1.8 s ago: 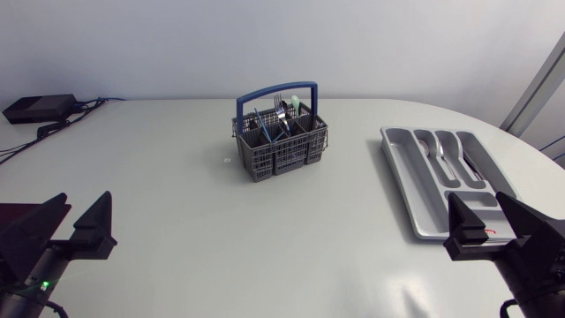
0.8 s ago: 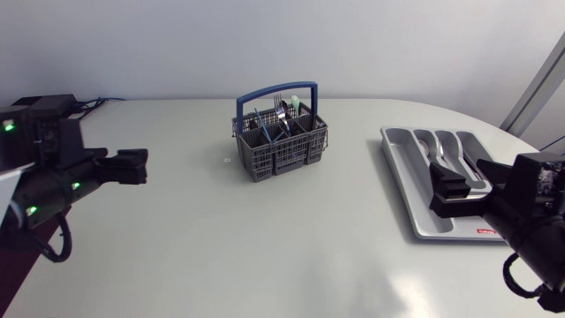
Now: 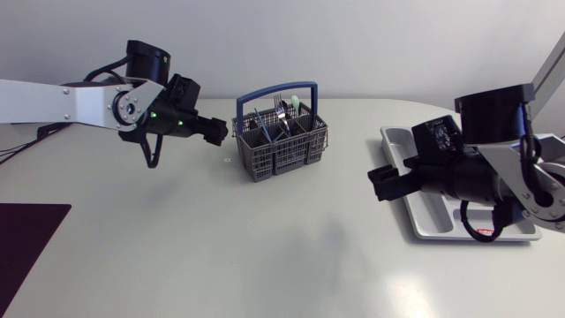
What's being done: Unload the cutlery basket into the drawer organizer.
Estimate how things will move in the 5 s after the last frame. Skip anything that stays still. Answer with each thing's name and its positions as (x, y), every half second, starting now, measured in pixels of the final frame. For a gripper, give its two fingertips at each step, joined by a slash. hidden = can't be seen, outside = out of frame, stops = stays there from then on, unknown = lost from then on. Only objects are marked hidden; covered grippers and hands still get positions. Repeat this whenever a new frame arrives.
gray cutlery basket with blue handle: (281, 138) (281, 138) (272, 161) (263, 183) (257, 201) (263, 197) (268, 193) (276, 182) (276, 177) stops
blue straw: (267, 134) (267, 134) (256, 158) (246, 182) (239, 201) (244, 197) (249, 192) (258, 181) (257, 175) stops
blue straw: (265, 130) (265, 130) (254, 154) (243, 177) (236, 195) (242, 192) (248, 188) (256, 176) (257, 172) stops
small metal spoon: hidden hidden hidden hidden (306, 205) (310, 203) (314, 201) (319, 197) (318, 193) stops
metal fork: (285, 124) (285, 124) (275, 148) (264, 172) (257, 190) (263, 187) (269, 184) (277, 174) (277, 168) stops
metal fork: (280, 111) (280, 111) (268, 133) (255, 155) (247, 172) (254, 168) (260, 165) (272, 155) (272, 151) stops
dark spoon: (286, 113) (286, 113) (279, 133) (273, 152) (269, 167) (275, 165) (282, 162) (295, 155) (295, 151) stops
mint green utensil: (297, 109) (297, 109) (292, 127) (287, 145) (284, 159) (290, 157) (295, 155) (309, 152) (308, 148) stops
robot's left gripper: (203, 122)/(231, 132) (240, 107)/(257, 114) (236, 118)/(241, 120) (207, 160)/(212, 164) (172, 173)/(199, 197) (165, 200)/(177, 209) (207, 201)/(208, 202) (230, 176)/(230, 177) (227, 177)/(229, 178) (215, 179)/(218, 182) (225, 172)/(236, 192)
robot's right gripper: (366, 177)/(404, 165) (351, 187)/(385, 173) (347, 184)/(382, 168) (345, 189)/(382, 169) (342, 197)/(378, 176) (337, 203)/(365, 186) (326, 189)/(328, 188) (333, 189)/(333, 189) (329, 185)/(330, 184) (332, 169)/(338, 165) (329, 189)/(353, 171)

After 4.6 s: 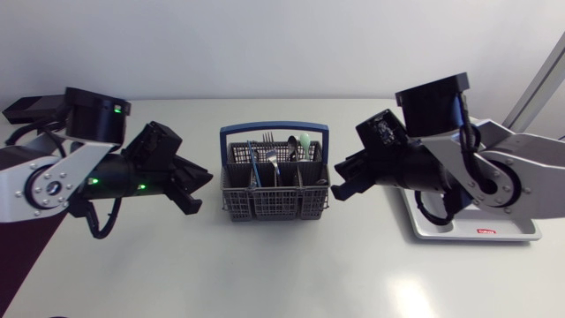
blue straw: (257, 175) (257, 175) (257, 175) (256, 176) (244, 177) (237, 150) (264, 144) (305, 168) (308, 168) (315, 173) (379, 159)
robot's left gripper: (208, 172)/(214, 178) (235, 172)/(246, 194) (253, 178)/(263, 199) (260, 180)/(263, 186) (239, 156)/(240, 157) (216, 88)/(216, 89) (255, 96)/(256, 96) (298, 116)/(298, 116) (302, 118)/(302, 118) (281, 69)/(297, 66) (232, 70)/(253, 76)
robot's right gripper: (334, 170)/(347, 163) (326, 192)/(351, 171) (320, 197)/(347, 174) (322, 207)/(348, 183) (321, 207)/(347, 183) (322, 207)/(349, 182) (320, 196)/(348, 167) (296, 193)/(318, 168) (300, 177)/(307, 170) (307, 185)/(308, 185) (366, 171)/(367, 170)

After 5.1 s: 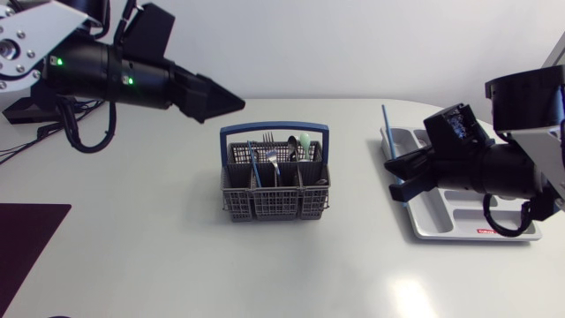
blue straw: (395, 155) (427, 169) (423, 193) (419, 196) stops
robot's left gripper: (226, 94)/(247, 105) (224, 144)/(241, 166) (239, 168)/(255, 188) (256, 164)/(275, 181) (256, 159)/(275, 176) (258, 156)/(277, 171) (267, 140)/(286, 154) (280, 144)/(288, 149) (284, 151)/(287, 153) (314, 166)/(322, 181) (323, 172)/(331, 187)
robot's right gripper: (384, 168)/(385, 167) (426, 176)/(426, 176) (416, 190)/(423, 190) (406, 185)/(427, 183) (396, 181)/(421, 177) (392, 183)/(417, 178) (392, 180)/(417, 176) (391, 183)/(415, 178) (390, 185)/(414, 180) (387, 189)/(410, 184) (386, 190)/(409, 184)

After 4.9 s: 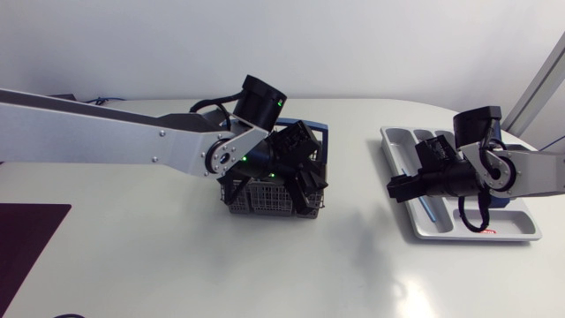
small metal spoon: hidden hidden hidden hidden (310, 177) (308, 163) (312, 154) (319, 154) (325, 169) (327, 208) (327, 226)
robot's left gripper: (322, 171)/(330, 187) (320, 170)/(326, 183) (319, 174)/(323, 182) (325, 179)/(326, 181) (318, 177)/(318, 177) (315, 155)/(315, 155) (315, 138)/(315, 138) (321, 111)/(321, 111) (336, 175)/(336, 175) (336, 220)/(336, 220) (336, 222)/(336, 222)
robot's right gripper: (386, 190)/(409, 184) (386, 191)/(409, 185) (386, 191)/(409, 185) (386, 193)/(409, 187) (384, 194)/(407, 187) (384, 195)/(406, 188) (385, 191)/(408, 184) (368, 178)/(396, 161) (341, 213)/(361, 178) (328, 247)/(337, 208) (321, 239)/(322, 230)

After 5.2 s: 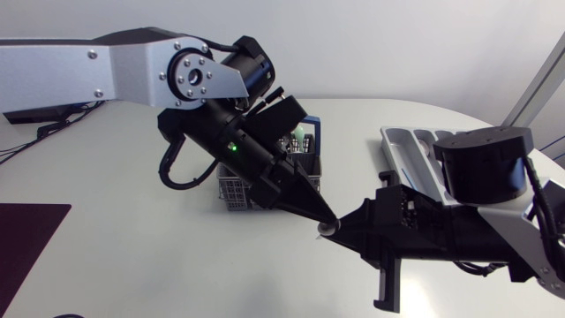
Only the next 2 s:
small metal spoon: (327, 228) (328, 237) (383, 195) (459, 190) (492, 207)
robot's left gripper: (335, 224)/(335, 224) (346, 171)/(355, 186) (297, 118)/(317, 137) (268, 141)/(289, 163) (267, 145)/(289, 167)
robot's right gripper: (320, 237)/(321, 233) (323, 247)/(323, 247) (382, 205)/(382, 205) (461, 202)/(461, 202) (496, 219)/(496, 219)

